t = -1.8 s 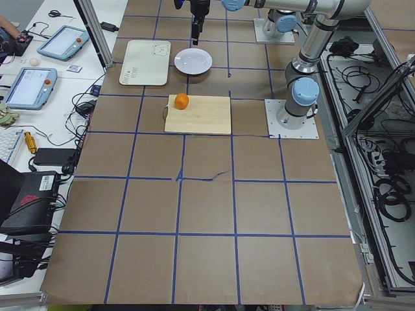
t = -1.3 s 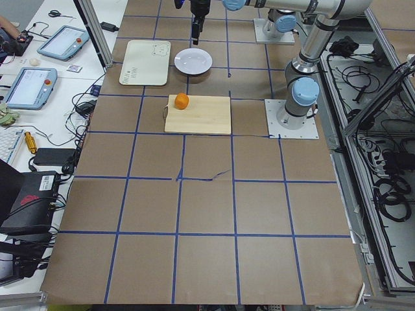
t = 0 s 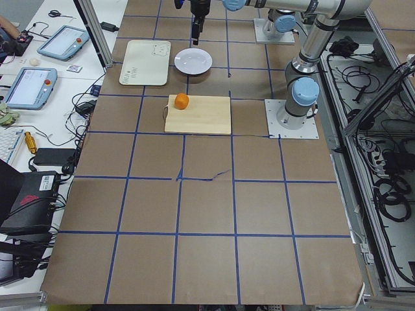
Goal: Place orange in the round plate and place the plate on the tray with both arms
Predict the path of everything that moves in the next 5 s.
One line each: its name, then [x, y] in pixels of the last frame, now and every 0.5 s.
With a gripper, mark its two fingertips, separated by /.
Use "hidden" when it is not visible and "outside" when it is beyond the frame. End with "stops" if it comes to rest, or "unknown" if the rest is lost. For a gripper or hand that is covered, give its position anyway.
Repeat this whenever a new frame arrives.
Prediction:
orange: [182, 101] [182, 101] [182, 101] [182, 101] [182, 101] [182, 101] [182, 101] [182, 101] [183, 95] [188, 80] [192, 65]
robot's left gripper: [196, 45]/[200, 33] [196, 47]/[200, 35] [196, 49]/[199, 37] [197, 49]/[200, 37] [193, 54]/[197, 42] [181, 76]/[185, 64] [180, 95]/[184, 85] [182, 104]/[187, 95] [183, 104]/[187, 97] [184, 90]/[187, 82] [194, 70]/[194, 62]

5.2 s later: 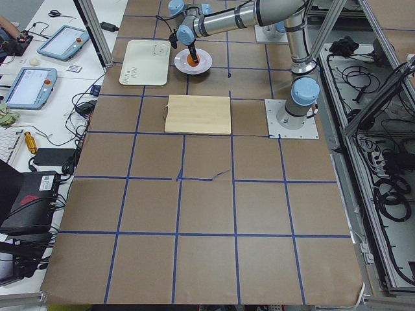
orange: [193, 60] [196, 60] [197, 60] [197, 60] [197, 60] [197, 60] [197, 60] [197, 60] [197, 59] [191, 57] [174, 50]
white round plate: [193, 61] [193, 61] [193, 61] [193, 61] [193, 61] [193, 61] [193, 61] [193, 61] [192, 61] [188, 59] [173, 51]
robot's left gripper: [197, 63]/[195, 56] [202, 61]/[200, 54] [198, 56]/[195, 46] [197, 39]/[196, 28] [203, 27]/[204, 14] [207, 32]/[208, 19] [198, 42]/[200, 29] stops
robot's right gripper: outside outside outside [187, 21]/[188, 15] [190, 44]/[193, 41] [192, 53]/[196, 50] [192, 56]/[196, 52] [193, 58]/[196, 55] [194, 58]/[195, 57] [190, 54]/[190, 54] [176, 43]/[176, 43]

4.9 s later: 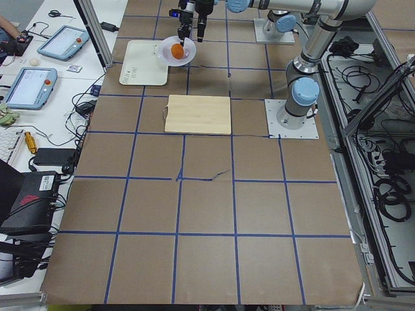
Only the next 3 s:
orange: [178, 51] [158, 49] [146, 48] [149, 52] [152, 55] stops
white round plate: [177, 51] [158, 49] [145, 49] [145, 52] [145, 55] stops
robot's right gripper: [179, 46]/[180, 46] [157, 38]/[158, 38] [149, 43]/[149, 43] [148, 44]/[153, 43] [149, 26]/[154, 21] outside outside

